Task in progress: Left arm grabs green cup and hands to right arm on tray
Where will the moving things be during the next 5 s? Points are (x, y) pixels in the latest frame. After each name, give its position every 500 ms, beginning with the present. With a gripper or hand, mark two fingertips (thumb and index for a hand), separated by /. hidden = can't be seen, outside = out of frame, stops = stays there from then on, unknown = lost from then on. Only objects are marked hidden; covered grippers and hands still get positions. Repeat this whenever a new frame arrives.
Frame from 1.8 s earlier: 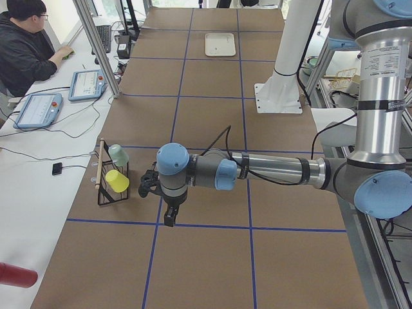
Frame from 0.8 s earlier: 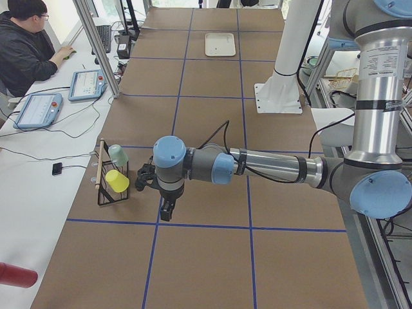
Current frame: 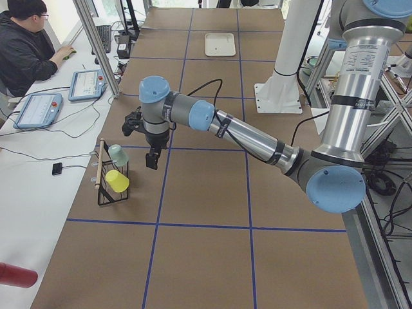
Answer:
robot's left gripper: (155, 168)/(164, 150) (151, 150)/(156, 132) (146, 148)/(147, 132) (139, 145)/(137, 130) (131, 149)/(129, 135) (125, 152)/(123, 139) (122, 154)/(120, 141) (122, 155)/(120, 143) (119, 155)/(117, 143) (119, 157)/(117, 145) (118, 159)/(116, 146)

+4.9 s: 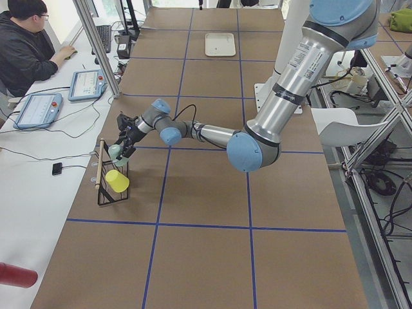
pale green cup: (118, 155) (117, 153) (115, 151) (115, 145) (115, 139) (114, 131) (114, 122) (128, 106) (150, 81) (169, 62) (178, 54)
robot's left gripper: (118, 159)/(116, 146) (116, 159)/(114, 148) (113, 155)/(112, 145) (110, 150)/(109, 140) (114, 146)/(113, 136) (111, 134)/(110, 123) (111, 125)/(109, 114) (127, 113)/(123, 101) (155, 90)/(149, 78) (173, 62)/(165, 51) (186, 48)/(177, 38)
robot's right gripper: (201, 11)/(200, 7) (201, 11)/(200, 7) (201, 11)/(200, 7) (201, 11)/(200, 7) (201, 11)/(200, 7) (198, 10)/(197, 6) (188, 8)/(187, 3) (180, 15)/(181, 12) (178, 20)/(181, 22) (183, 18)/(185, 26) (192, 20)/(191, 30)

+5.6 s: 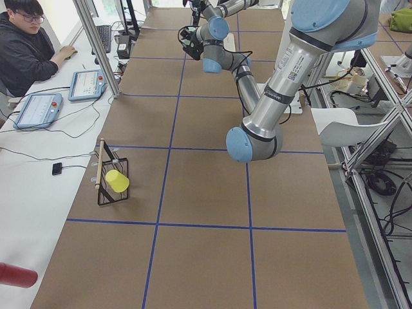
robot's right gripper: (194, 16)/(193, 29) (198, 19)/(197, 32) (199, 21)/(199, 34) (199, 22)/(198, 34) (197, 21)/(196, 33) (195, 19)/(194, 32) (194, 19)/(194, 32) (194, 20)/(193, 32) (194, 22)/(194, 33) stops

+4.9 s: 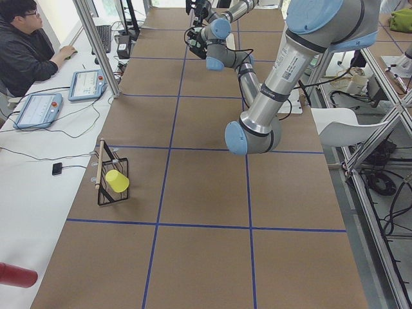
pale green cup: (194, 42) (194, 42) (194, 42) (194, 42) (194, 42) (194, 42) (194, 42) (194, 42) (191, 41) (186, 39) (179, 35)
hand on the left: (68, 48)/(77, 51) (68, 48)/(77, 51) (68, 48)/(77, 51) (68, 48)/(77, 51) (68, 48)/(77, 51) (68, 48)/(77, 51) (66, 48)/(75, 52) (50, 57)/(57, 60) (34, 70)/(41, 73) (21, 90)/(27, 93) (18, 95)/(24, 97)
robot's right gripper: (194, 25)/(194, 33) (195, 27)/(195, 33) (195, 28)/(195, 33) (195, 29)/(195, 33) (195, 29)/(195, 33) (196, 30)/(196, 33) (196, 31)/(196, 32) (196, 31)/(196, 32) (196, 31)/(196, 32) (188, 33)/(188, 33) (178, 31)/(178, 32)

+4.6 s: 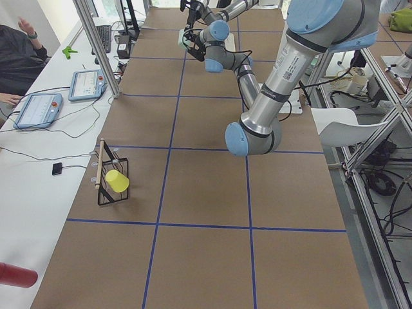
pale green cup: (184, 39) (177, 33) (170, 28) (183, 27) (195, 27) (205, 28) (210, 31) (215, 35) (219, 38) stops
hand on the right: (19, 24)/(19, 17) (18, 23)/(17, 17) (17, 23)/(15, 17) (13, 25)/(11, 18) (10, 26)/(7, 20) (7, 28)/(4, 21) stops
robot's left gripper: (200, 50)/(187, 39) (196, 55)/(186, 41) (183, 67)/(178, 50) (173, 73)/(170, 55) (168, 86)/(166, 69) (165, 101)/(164, 85) (165, 104)/(165, 88) (165, 104)/(164, 88) (165, 104)/(164, 88) (165, 105)/(164, 89) (162, 114)/(164, 99)
robot's right gripper: (185, 32)/(185, 32) (175, 30)/(175, 30) (172, 25)/(172, 25) (179, 25)/(179, 24) (196, 25)/(196, 24) (209, 29)/(209, 28) (216, 32)/(215, 32) (218, 36)/(218, 36) (220, 38)/(219, 37) (222, 36)/(217, 32) (220, 29)/(215, 24)

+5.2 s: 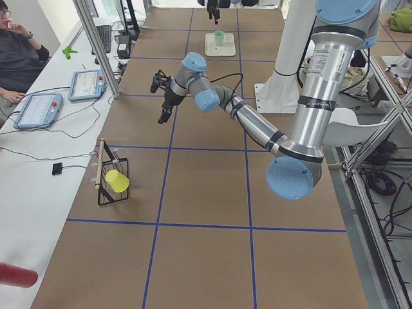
robot's left gripper: (160, 123)/(164, 109) (156, 155)/(164, 140) (162, 203)/(173, 183) (185, 239)/(192, 216) (190, 232)/(193, 208) (192, 223)/(194, 200) stops
robot's right gripper: (216, 25)/(211, 20) (204, 11)/(199, 6) (204, 3)/outside (210, 3)/outside (213, 5)/(212, 1) (213, 7)/(212, 2) (211, 6)/(210, 2) (209, 4)/outside stops

